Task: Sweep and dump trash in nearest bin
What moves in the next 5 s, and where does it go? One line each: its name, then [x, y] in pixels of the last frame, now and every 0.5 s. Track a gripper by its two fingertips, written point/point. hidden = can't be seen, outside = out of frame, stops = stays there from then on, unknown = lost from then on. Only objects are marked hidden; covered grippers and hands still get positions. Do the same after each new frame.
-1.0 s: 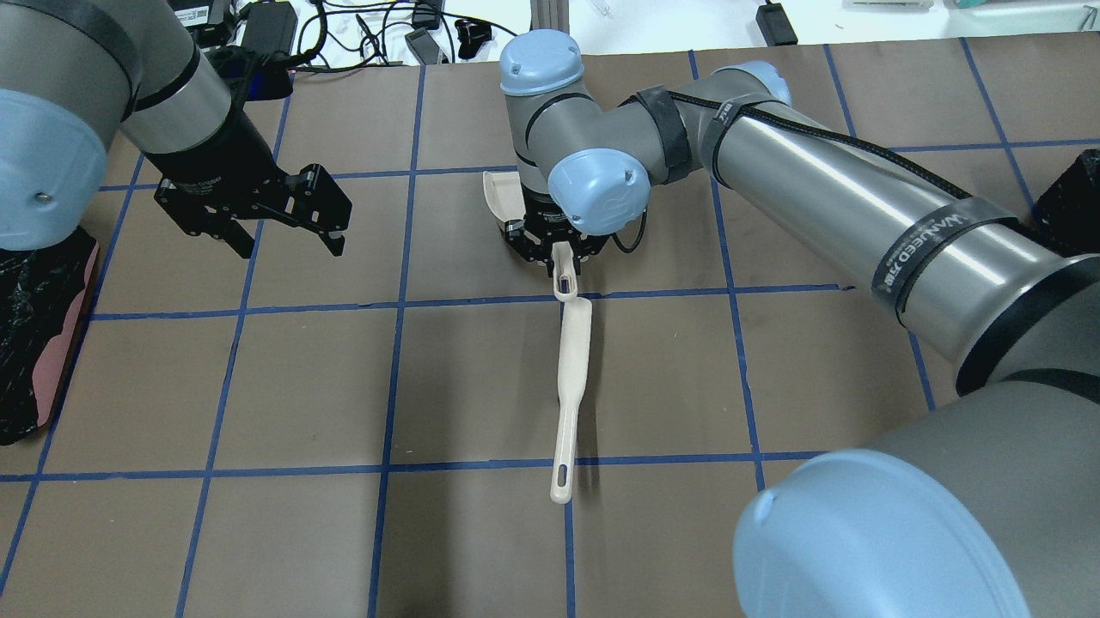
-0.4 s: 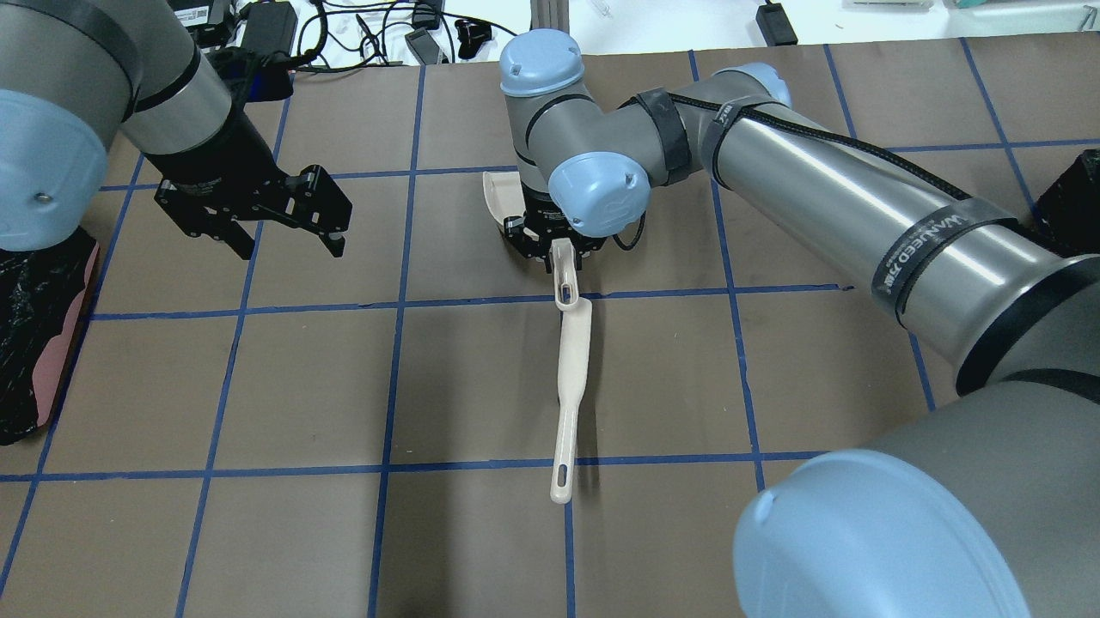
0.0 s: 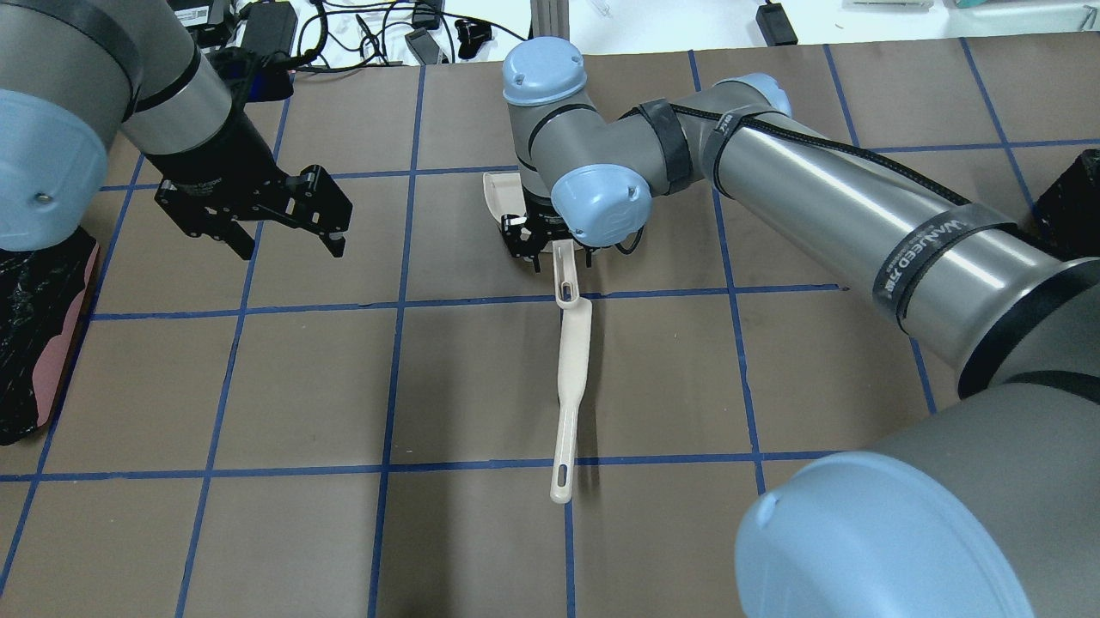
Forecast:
robot's left gripper: [253, 252]/[337, 250] [255, 254]/[339, 251] [251, 256]/[336, 253] [250, 257]/[335, 254] [250, 259]/[335, 256] [253, 262]/[338, 259] [259, 279]/[342, 276] [261, 278]/[343, 275] [255, 278]/[339, 273] stops
robot's right gripper: [544, 272]/[584, 268] [540, 249]/[592, 244] [601, 203]/[669, 197] [710, 182]/[791, 170] [743, 185]/[828, 170] [762, 184]/[847, 171] [754, 186]/[839, 175] [753, 188]/[837, 177] [754, 187]/[839, 175] [758, 186]/[843, 174] [761, 184]/[847, 171]

